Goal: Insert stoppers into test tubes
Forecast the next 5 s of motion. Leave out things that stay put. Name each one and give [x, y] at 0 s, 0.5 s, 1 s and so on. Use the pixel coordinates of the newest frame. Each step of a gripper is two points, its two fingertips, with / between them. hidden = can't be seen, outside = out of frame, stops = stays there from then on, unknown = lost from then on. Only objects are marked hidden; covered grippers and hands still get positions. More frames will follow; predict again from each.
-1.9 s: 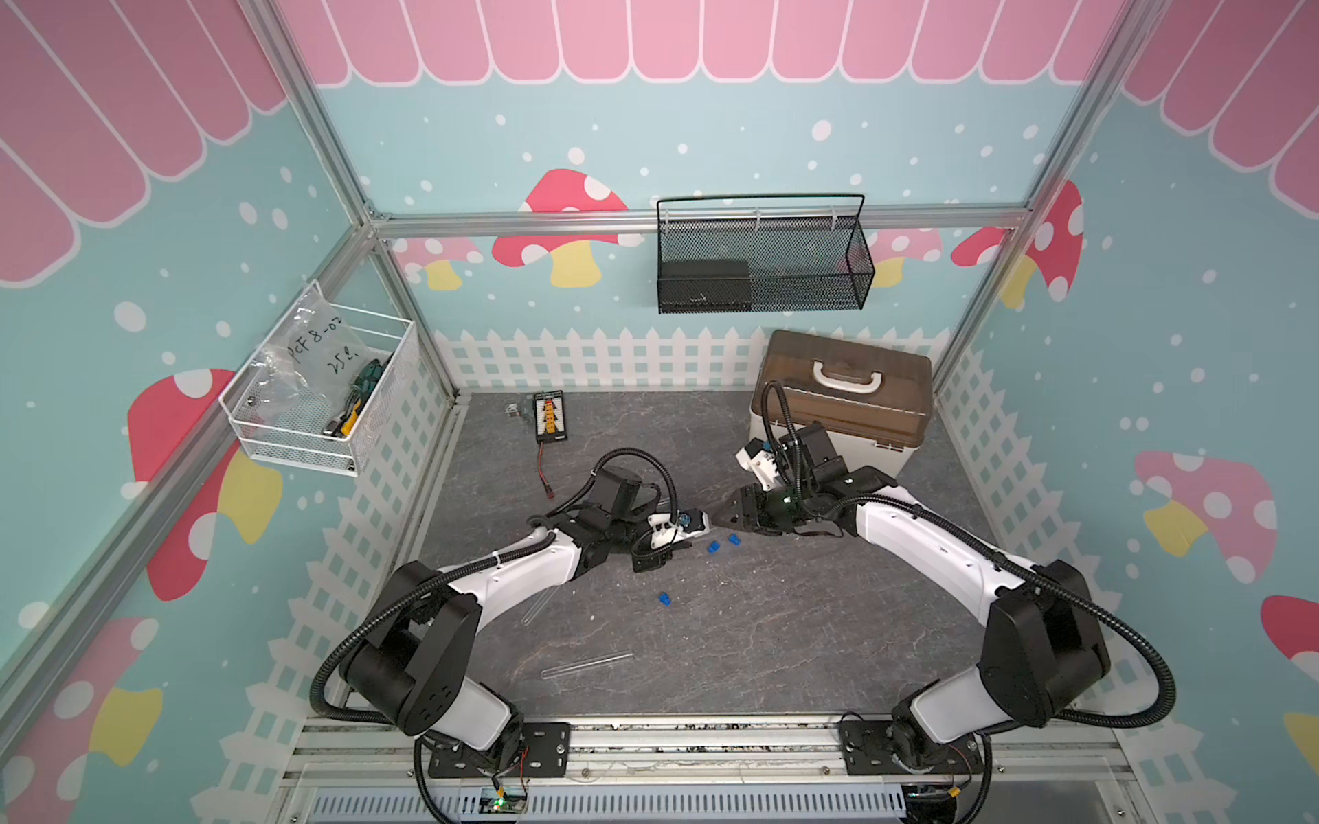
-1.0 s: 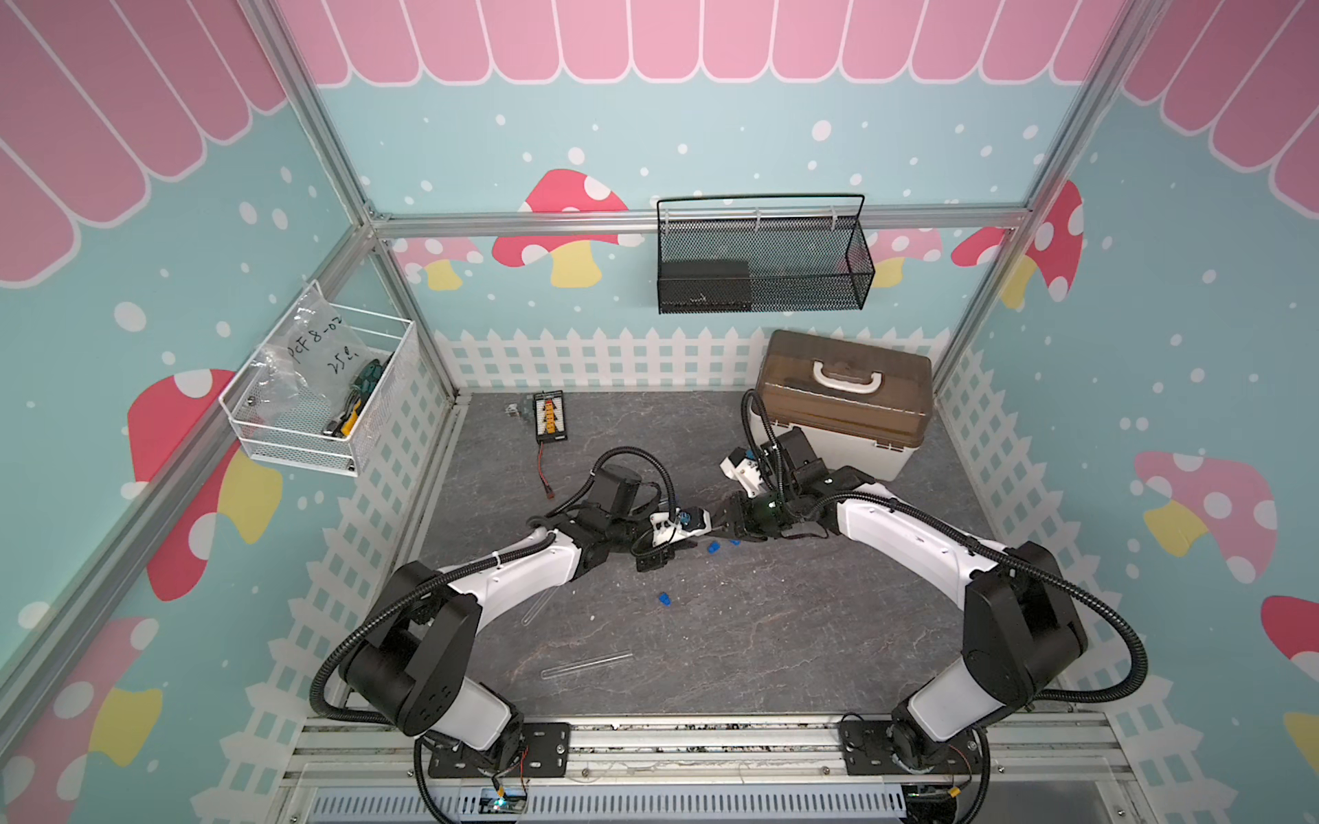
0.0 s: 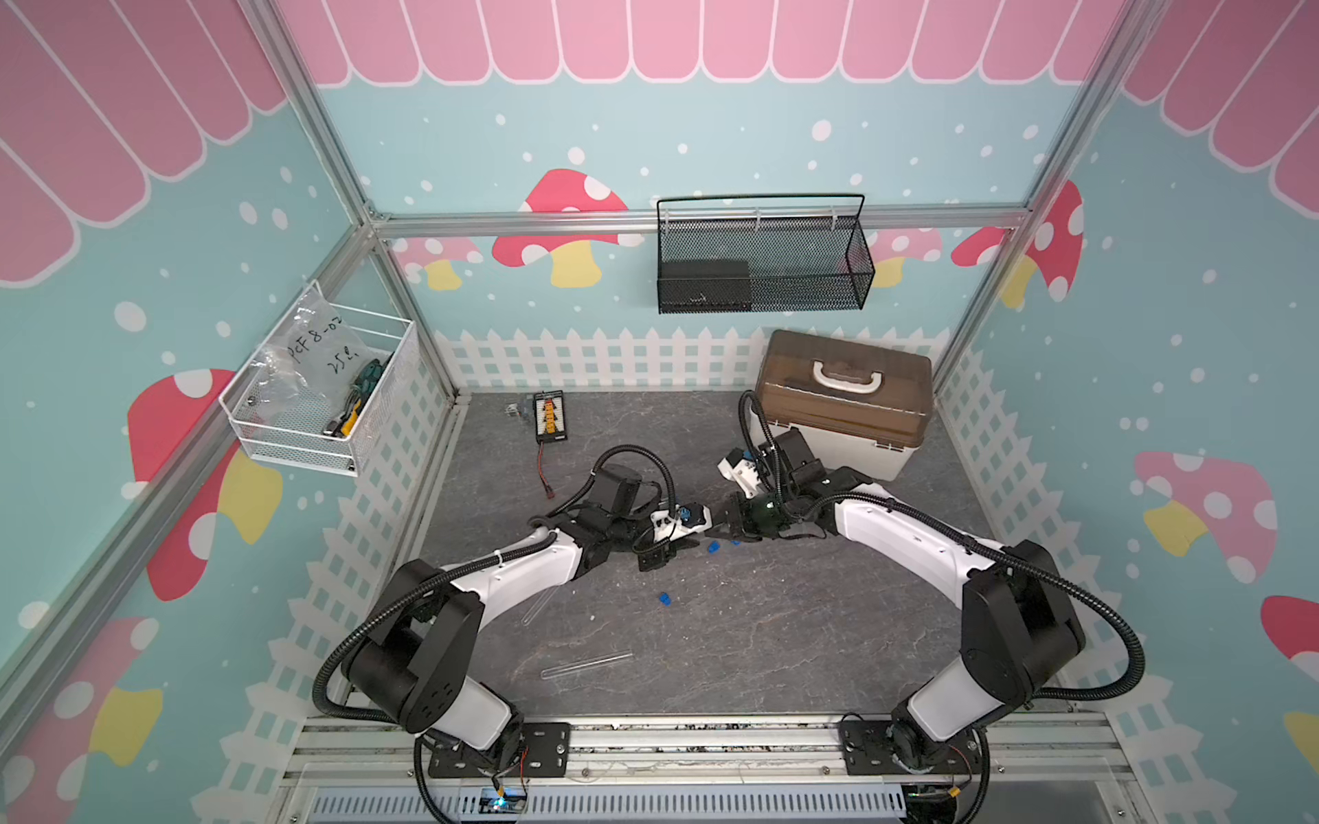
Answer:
clear test tube: [682, 531] [682, 531] [682, 531] [676, 527] [663, 519] [650, 515] [637, 511] stops
robot's left gripper: [695, 535]/[696, 542] [695, 530]/[697, 545] [695, 533]/[697, 544] [695, 534]/[696, 542] [667, 502]/[671, 507] [611, 459]/[617, 461] [597, 451]/[604, 452] [572, 448]/[579, 448] stops
robot's right gripper: [706, 532]/[711, 533] [705, 532]/[709, 533] [704, 530]/[707, 530] [701, 524]/[714, 526] [747, 498]/[760, 496] [732, 536]/[746, 530] [692, 564]/[707, 553] [659, 595]/[676, 583] [655, 597]/[667, 588] [661, 602]/[669, 596] [677, 587]/[682, 585]

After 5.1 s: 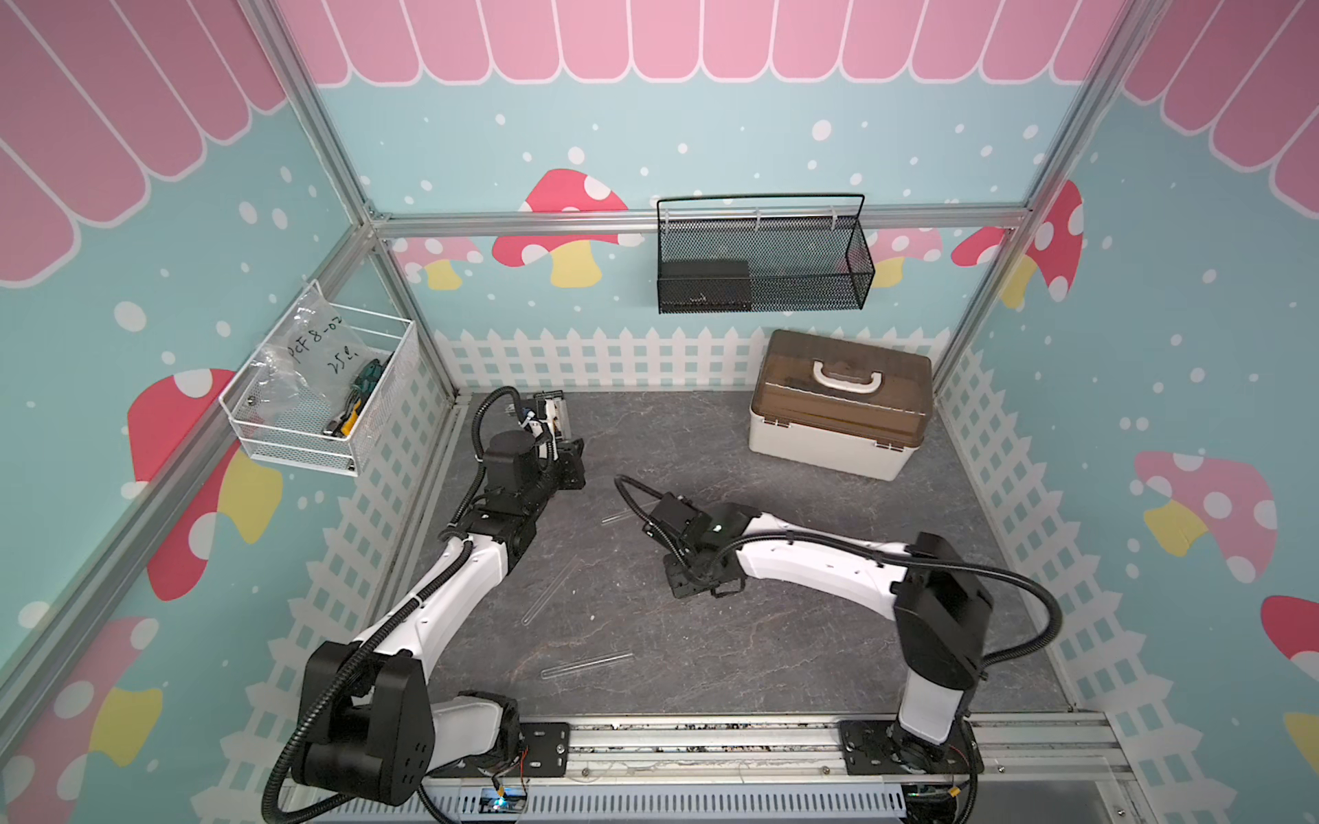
robot's left gripper: [572, 441]/[579, 441] [574, 444]/[581, 443] [573, 445]/[580, 445] [571, 445]/[577, 444] [570, 445]/[577, 444] [603, 453]/[610, 455] stops
robot's right gripper: [689, 578]/[694, 576] [709, 599]/[713, 602] [705, 592]/[709, 596] [702, 592]/[710, 601] [719, 573]/[733, 587] [750, 510]/[767, 500] [722, 587]/[716, 565] [713, 601]/[703, 584] [713, 604]/[706, 593] stops

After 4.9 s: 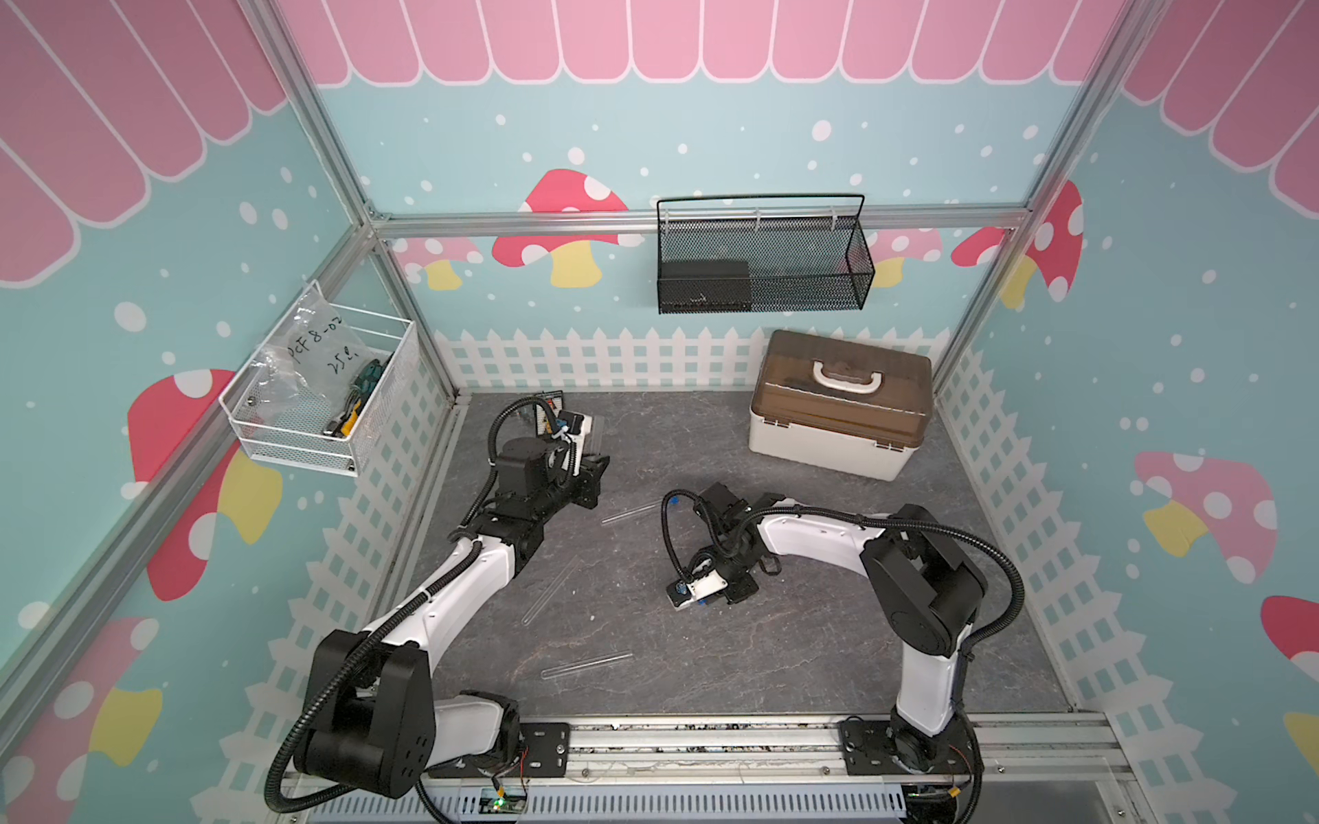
clear test tube: [548, 599] [548, 599] [548, 599] [651, 546] [662, 548] [662, 551] [664, 553] [664, 555] stops
small blue stopper: [705, 599] [709, 586] [717, 564] [717, 560] [713, 562] [710, 562] [709, 561] [709, 563] [709, 565] stops
robot's left gripper: [599, 456]/[606, 458] [600, 464]/[606, 467] [630, 499]/[634, 505] [658, 538]/[658, 546] [663, 536]/[663, 543] [664, 537]/[664, 544] [665, 539]/[665, 546] [668, 544]/[668, 551] [670, 545]/[669, 552] [670, 549]/[669, 556] [669, 562]/[668, 570]
robot's right gripper: [709, 602]/[706, 597] [706, 590]/[705, 585] [723, 570]/[723, 565] [726, 569]/[727, 565] [717, 567]/[718, 563] [714, 568]/[715, 564] [710, 566]/[711, 562] [710, 569]/[711, 565] stops

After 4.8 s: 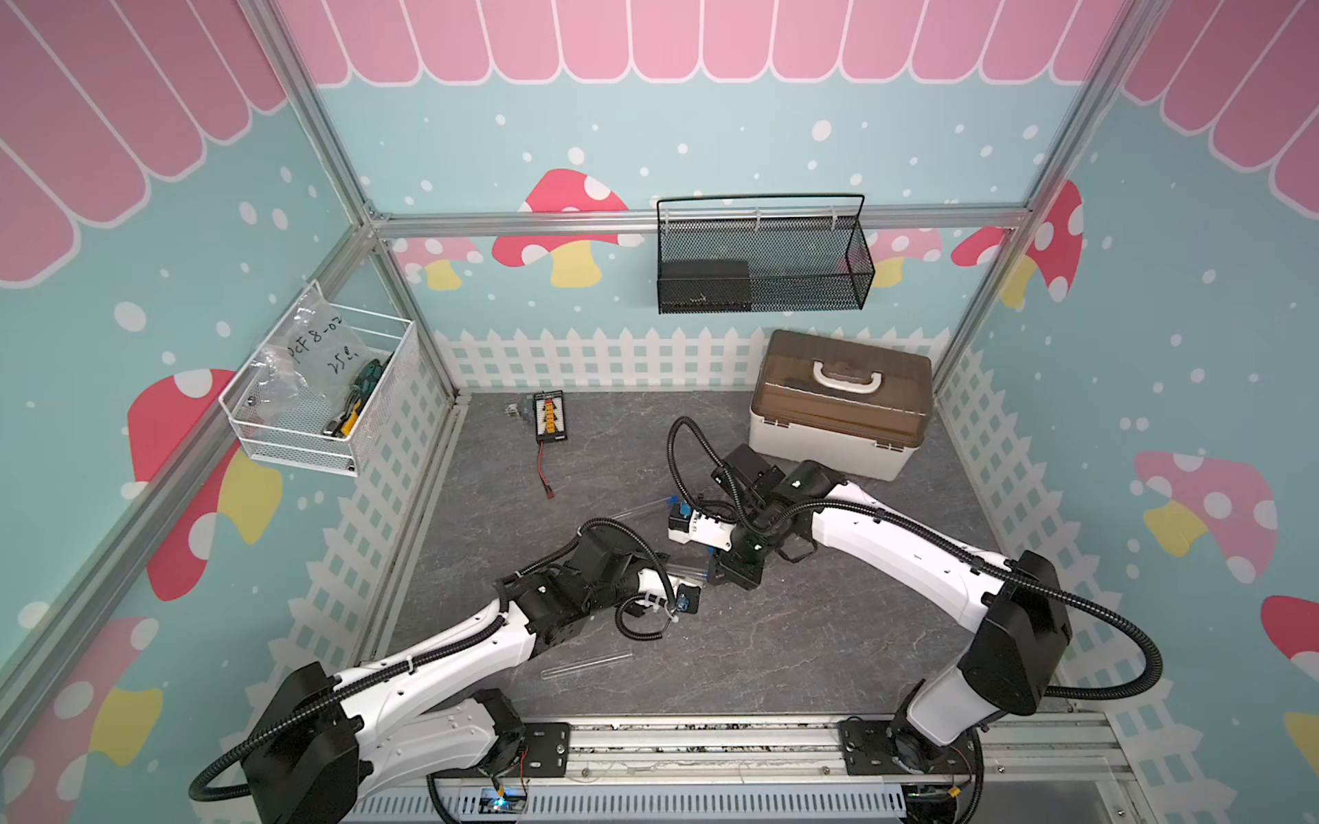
clear test tube: [666, 564] [666, 567] [666, 569] [673, 578] [691, 599] [680, 566] [665, 541] stops
small blue stopper: [709, 575] hidden hidden hidden [730, 613] [719, 562] [700, 531] stops
robot's left gripper: [670, 561]/[668, 568] [669, 563]/[667, 570] [669, 560]/[667, 567] [681, 567]/[678, 574] [691, 589]/[690, 597] [675, 570]/[677, 578] [661, 544]/[663, 550] [658, 539]/[660, 545] stops
robot's right gripper: [710, 577]/[711, 573] [705, 584]/[706, 580] [705, 584]/[706, 580] [693, 574]/[697, 562] [722, 527]/[731, 512] [772, 523]/[785, 514] stops

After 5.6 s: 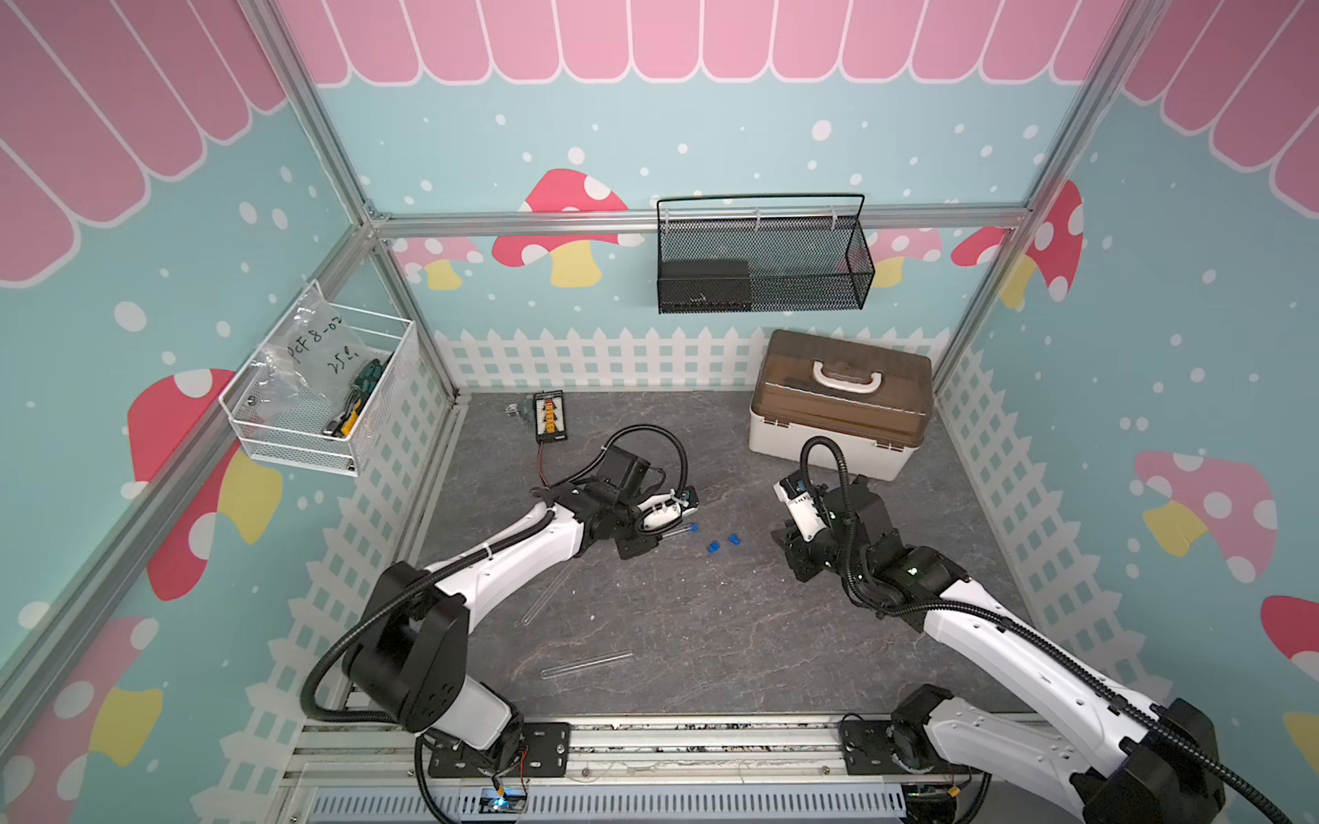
clear test tube: [587, 665] [587, 665] [587, 665] [587, 665] [587, 665] [587, 665] [589, 663] [600, 659] [640, 634] [655, 628] [657, 630]
robot's left gripper: [653, 519]/[658, 536] [609, 603]/[612, 625] [595, 641]/[595, 666] [598, 646]/[597, 671] [599, 651]/[599, 670] [601, 653]/[601, 668] [608, 649]/[608, 663] [614, 647]/[614, 656] [662, 621]/[662, 629] [675, 621]/[676, 631] [675, 617]/[677, 633]

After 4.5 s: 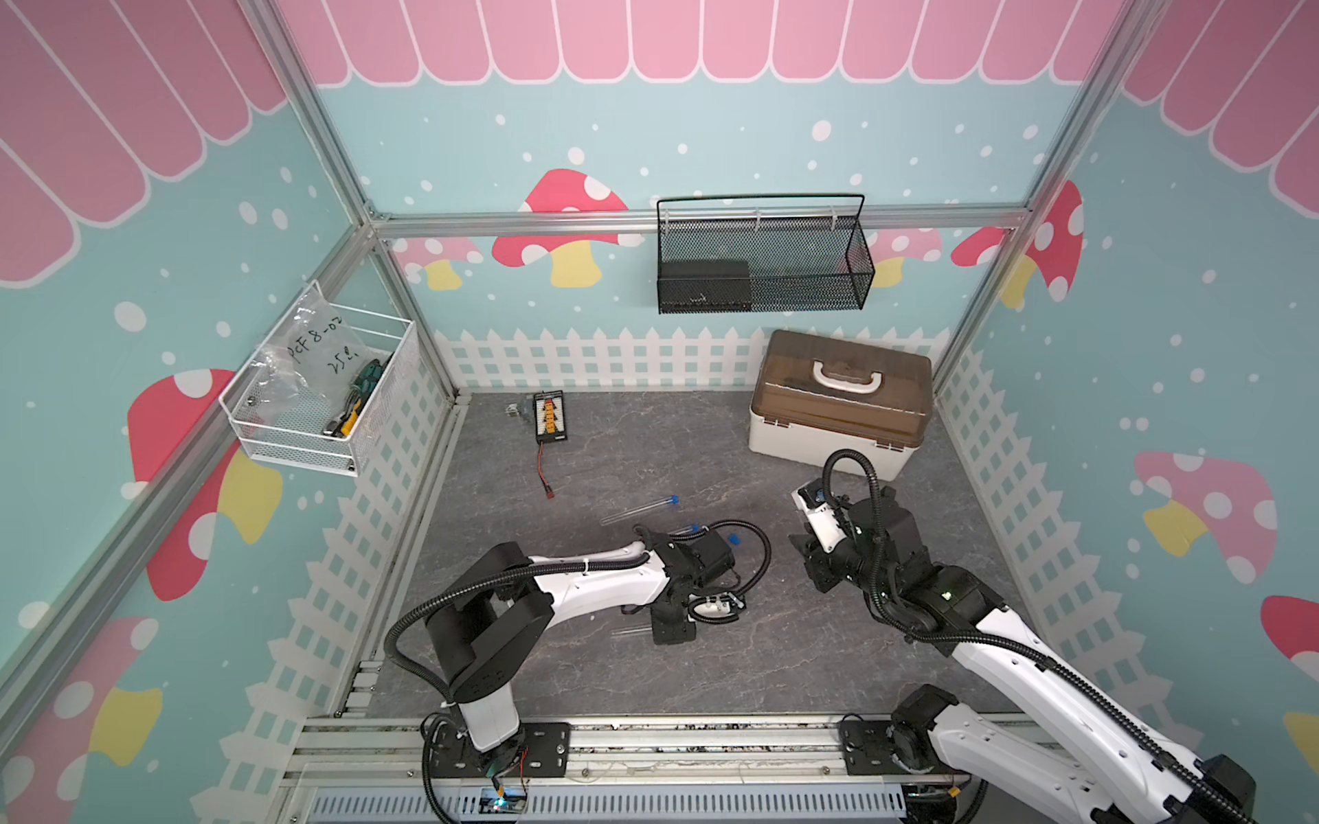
clear test tube: [655, 628] [657, 630] [649, 628] [647, 626] [651, 624] [663, 612] [679, 586] stops
robot's left gripper: [675, 621]/[676, 631] [675, 617]/[677, 633] [649, 623]/[651, 641] [647, 623]/[650, 638] [650, 626]/[651, 634] [676, 602]/[677, 609] [696, 581]/[697, 588] stops
robot's right gripper: [791, 538]/[805, 529] [792, 538]/[805, 529] [792, 539]/[805, 529] [793, 539]/[806, 530] [793, 541]/[806, 531] [787, 542]/[803, 538] [740, 562]/[758, 563] [723, 570]/[739, 571] [720, 578]/[731, 579] stops

